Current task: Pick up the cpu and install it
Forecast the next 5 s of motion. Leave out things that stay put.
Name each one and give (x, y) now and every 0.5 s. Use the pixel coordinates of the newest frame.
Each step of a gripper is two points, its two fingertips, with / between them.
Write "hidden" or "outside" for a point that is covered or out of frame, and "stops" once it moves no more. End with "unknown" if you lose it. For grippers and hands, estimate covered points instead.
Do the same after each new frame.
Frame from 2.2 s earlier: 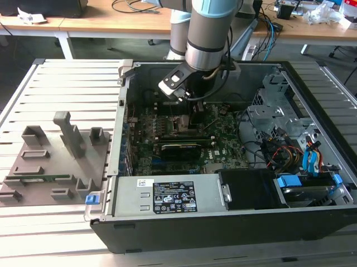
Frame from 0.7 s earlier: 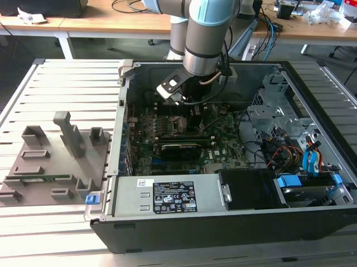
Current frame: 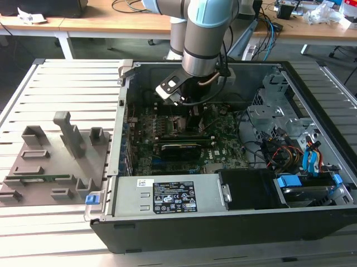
gripper: (188, 133)/(186, 122) (188, 134)/(186, 122) (188, 134)/(186, 123) (188, 135)/(186, 123) (188, 135)/(186, 122) (189, 128)/(186, 115) (189, 111)/(189, 110) (189, 110)/(189, 109) (189, 110)/(189, 109) (191, 110)/(191, 109) (204, 109)/(204, 109)

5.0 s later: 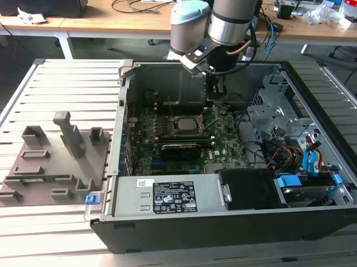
metal CPU socket load plate: (209, 118) (209, 118) (205, 117) (200, 116) (192, 119) (188, 123) stops
gripper: (204, 109)/(204, 109) (219, 109)/(219, 109) (222, 113)/(222, 113) (209, 114)/(209, 114) (195, 114)/(195, 114) (181, 125)/(181, 125) (178, 128)/(178, 128) (180, 127)/(180, 127) (187, 126)/(187, 126) (189, 119)/(189, 119) (190, 112)/(190, 112)

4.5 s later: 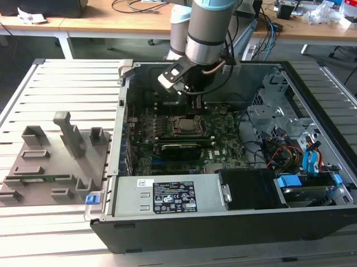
gripper: (189, 119)/(189, 119) (190, 112)/(190, 112) (190, 111)/(190, 111) (190, 113)/(190, 112) stops

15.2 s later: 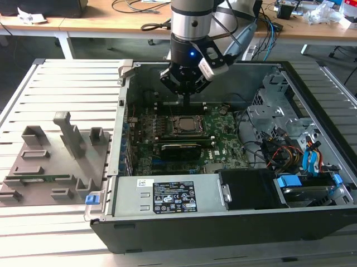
thin metal socket lever: (171, 108) (171, 108) (171, 108) (172, 108) (173, 108) (175, 108) (176, 107) (178, 108) (180, 109) (181, 110) (183, 112)
gripper: (185, 108)/(184, 108) (178, 109)/(177, 109) (166, 107)/(166, 107) (162, 104)/(162, 104) (163, 103)/(163, 103) (168, 103)/(167, 103) (172, 103)/(172, 103) (175, 104)/(175, 104) (178, 104)/(178, 104) (178, 104)/(178, 104) (178, 108)/(177, 108)

